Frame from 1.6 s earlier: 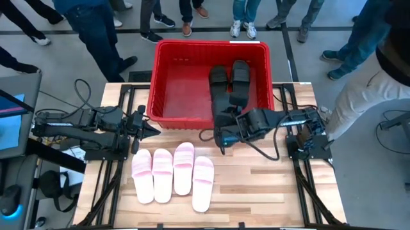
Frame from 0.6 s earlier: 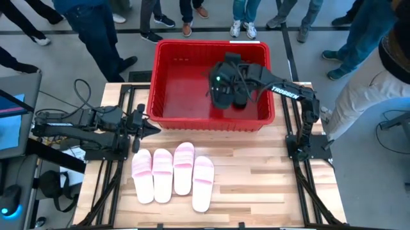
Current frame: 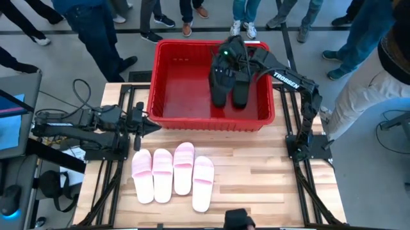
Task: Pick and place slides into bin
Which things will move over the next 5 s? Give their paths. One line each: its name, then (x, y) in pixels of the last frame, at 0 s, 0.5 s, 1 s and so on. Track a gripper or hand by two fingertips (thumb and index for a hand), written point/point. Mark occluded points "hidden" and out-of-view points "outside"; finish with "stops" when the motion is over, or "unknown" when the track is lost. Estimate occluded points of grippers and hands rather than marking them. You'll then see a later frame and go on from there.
hand on the right: (246, 229)/(249, 225) (243, 223)/(245, 213) (241, 219)/(243, 206) (242, 218)/(244, 205) (243, 217)/(244, 205) (243, 217)/(244, 204) (242, 216)/(243, 203) (241, 215)/(242, 202) (239, 213)/(239, 201) (243, 215)/(245, 201) (243, 215)/(245, 199)
robot's right gripper: (223, 61)/(223, 61) (221, 63)/(221, 63) (222, 63)/(222, 63) (222, 65)/(222, 65) (222, 67)/(222, 67) (222, 69)/(222, 69) (220, 70)/(220, 70) (221, 70)/(221, 70) (219, 74)/(219, 74) (222, 75)/(222, 74) (222, 77)/(223, 74)

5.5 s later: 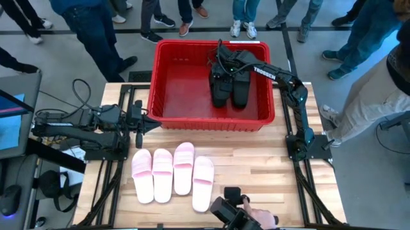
hand on the right: (243, 215)/(245, 198) (242, 217)/(243, 199) (244, 218)/(245, 199) (246, 224)/(247, 211) (247, 229)/(249, 220) outside outside outside outside outside outside
robot's left gripper: (162, 124)/(162, 124) (162, 124)/(162, 124) (162, 124)/(162, 124) (162, 125)/(162, 125) (162, 126)/(162, 126) (162, 128)/(162, 128) (161, 131)/(161, 131) (158, 140)/(158, 140) (149, 152)/(149, 152) (141, 157)/(141, 157) (140, 162)/(140, 162)
robot's right gripper: (223, 79)/(223, 73) (222, 80)/(222, 73) (223, 79)/(223, 72) (222, 77)/(222, 69) (225, 81)/(225, 74) (231, 87)/(232, 79) (235, 106)/(235, 100) (224, 133)/(223, 126) (219, 146)/(218, 140) (215, 154)/(214, 148) (216, 146)/(217, 140)

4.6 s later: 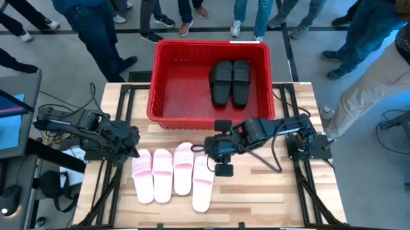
robot's left gripper: (138, 157)/(138, 157) (142, 164)/(142, 164) (143, 168)/(143, 168) (140, 169)/(140, 169) (139, 169)/(139, 169) (141, 168)/(141, 168) (138, 168)/(139, 171) (137, 166)/(139, 171) (139, 166)/(141, 171) (138, 163)/(140, 168) (139, 163)/(140, 165)
robot's right gripper: (213, 155)/(213, 149) (216, 145)/(217, 139) (222, 131)/(223, 125) (232, 122)/(233, 115) (232, 144)/(233, 138) (236, 152)/(237, 146) (236, 153)/(236, 148) (236, 152)/(236, 146) stops

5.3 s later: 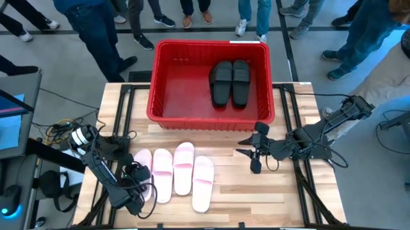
pink slide sandal: (142, 175) (143, 175) (149, 178) (160, 173) (167, 152) (170, 128) (173, 104) (176, 80) (178, 78) stops
robot's left gripper: (138, 162)/(138, 162) (137, 161)/(137, 161) (144, 163)/(144, 163) (157, 159)/(157, 159) (163, 138)/(163, 138) (165, 105)/(165, 105) (170, 77)/(170, 77) (175, 68)/(175, 68) (180, 69)/(180, 69) stops

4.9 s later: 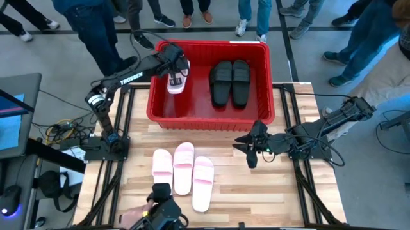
hand on the left: (151, 214)/(152, 200) (154, 209)/(154, 196) (150, 206)/(151, 194) (149, 206)/(150, 193) (151, 208)/(152, 195) (155, 209)/(156, 196) (156, 207)/(157, 194) stops
robot's left gripper: (178, 65)/(178, 65) (179, 69)/(179, 69) (176, 67)/(176, 67) (175, 67)/(175, 67) (176, 69)/(176, 69) (179, 72)/(179, 72) (179, 72)/(179, 72) (179, 71)/(179, 71) (179, 71)/(179, 73) stops

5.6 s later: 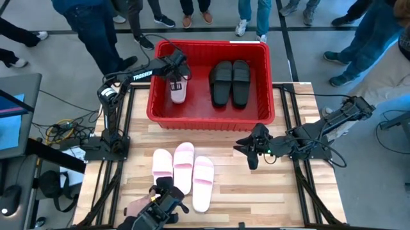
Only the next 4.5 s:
hand on the left: (154, 205)/(154, 190) (152, 206)/(153, 191) (152, 208)/(154, 193) (151, 208)/(153, 194) (154, 213)/(156, 199) (160, 224)/(163, 211) outside outside outside outside
robot's left gripper: (178, 72)/(178, 76) (176, 72)/(177, 77) (177, 75)/(177, 80) (177, 75)/(177, 80) (179, 76)/(180, 81) (188, 73)/(188, 79) (181, 69)/(182, 76) (159, 82)/(160, 90) (154, 113)/(156, 120) (157, 139)/(158, 146)

